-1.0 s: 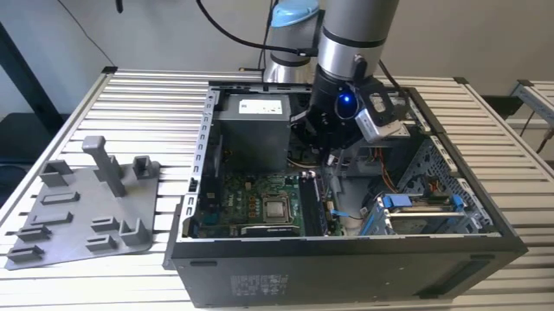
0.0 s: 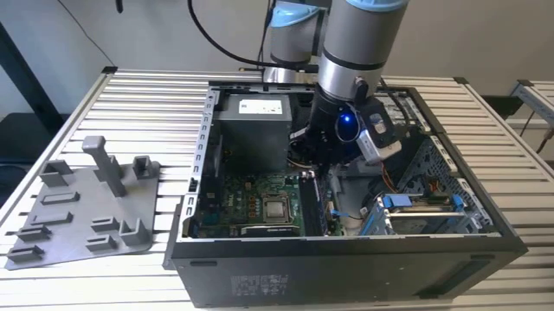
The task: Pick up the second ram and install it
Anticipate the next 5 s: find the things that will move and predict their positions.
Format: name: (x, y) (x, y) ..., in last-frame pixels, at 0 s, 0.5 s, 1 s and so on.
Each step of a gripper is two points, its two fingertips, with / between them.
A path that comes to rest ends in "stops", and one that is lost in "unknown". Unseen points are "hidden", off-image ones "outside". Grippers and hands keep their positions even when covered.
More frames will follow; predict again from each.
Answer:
RAM stick: (320, 187) (319, 190) (317, 193) (315, 197) (313, 200) (312, 202) (310, 204) stops
gripper: (322, 175)/(320, 175) (321, 180)/(318, 180) (318, 184)/(315, 184) (315, 187)/(313, 187) (314, 190)/(312, 190) (314, 191)/(311, 191) (312, 193)/(310, 193) stops

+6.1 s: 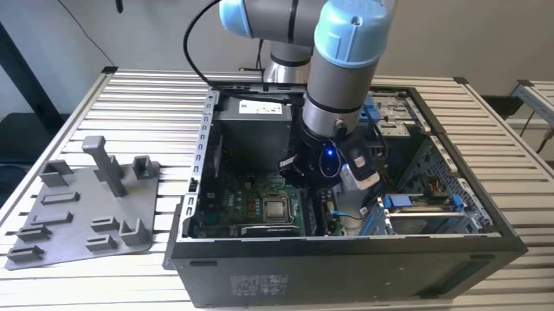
gripper: (311, 196)/(309, 196) (310, 198)/(308, 198) (310, 199)/(308, 199) (313, 196)/(307, 196) (315, 189)/(308, 189) (316, 186)/(309, 186) stops

